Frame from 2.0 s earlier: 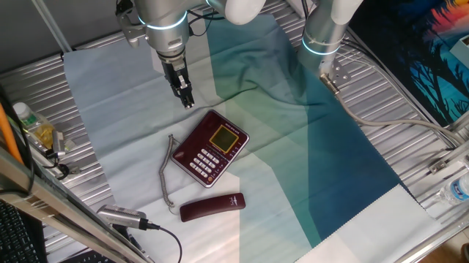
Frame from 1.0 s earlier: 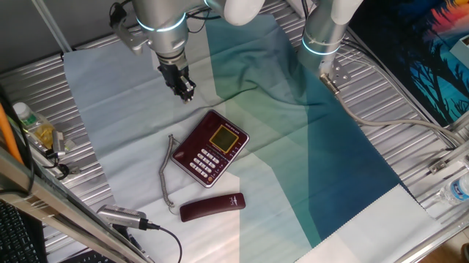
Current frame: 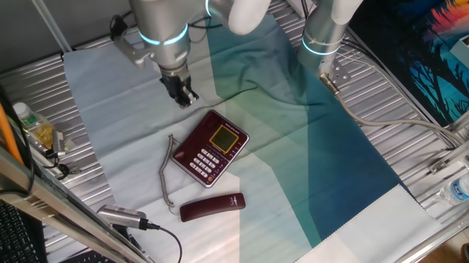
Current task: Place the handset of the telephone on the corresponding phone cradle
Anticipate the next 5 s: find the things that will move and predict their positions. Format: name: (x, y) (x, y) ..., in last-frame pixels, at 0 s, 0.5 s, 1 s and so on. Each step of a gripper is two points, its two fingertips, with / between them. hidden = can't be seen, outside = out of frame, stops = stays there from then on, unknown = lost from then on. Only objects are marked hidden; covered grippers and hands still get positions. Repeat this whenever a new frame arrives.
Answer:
gripper: (183, 107)/(183, 107) (178, 120)/(178, 120) stops

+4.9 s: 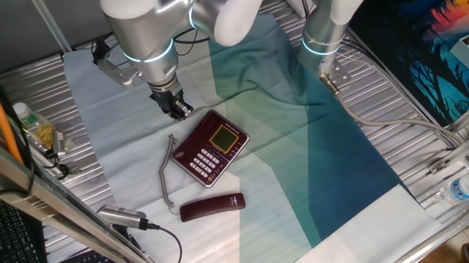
gripper: (178, 121)/(178, 121) (178, 125)/(178, 125) (184, 135)/(184, 135) (192, 151)/(192, 151) (202, 171)/(202, 171) (208, 185)/(208, 185) (211, 191)/(211, 191) (211, 191)/(211, 191) (214, 197)/(210, 187) (216, 204)/(210, 187) (218, 208)/(211, 190)

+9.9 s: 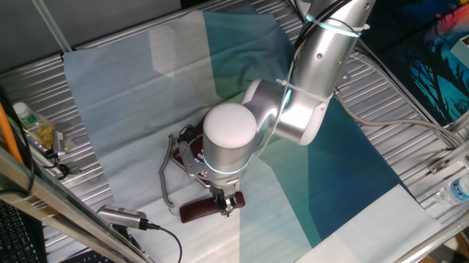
maroon telephone handset: (212, 206) (210, 205) (209, 204) (208, 202) (208, 200) (207, 195) (207, 189) (204, 183) (202, 176) (199, 164) (195, 155)
gripper: (223, 211)/(218, 198) (222, 209)/(216, 196) (221, 208)/(214, 195) (220, 205)/(213, 193) (220, 203)/(212, 191) (219, 198)/(210, 186) (218, 191)/(209, 179) (216, 183)/(206, 172) (215, 173)/(204, 164) (213, 163)/(202, 154) (209, 153)/(197, 144)

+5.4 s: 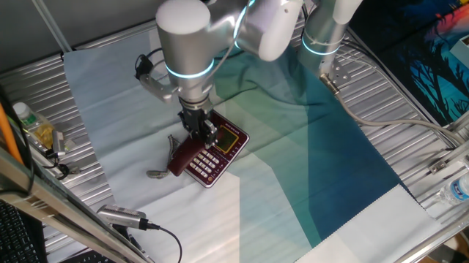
maroon telephone handset: (192, 147) (191, 142) (191, 141) stops
gripper: (207, 146)/(195, 139) (206, 141)/(195, 134) (205, 138)/(193, 131) (205, 136)/(194, 130) stops

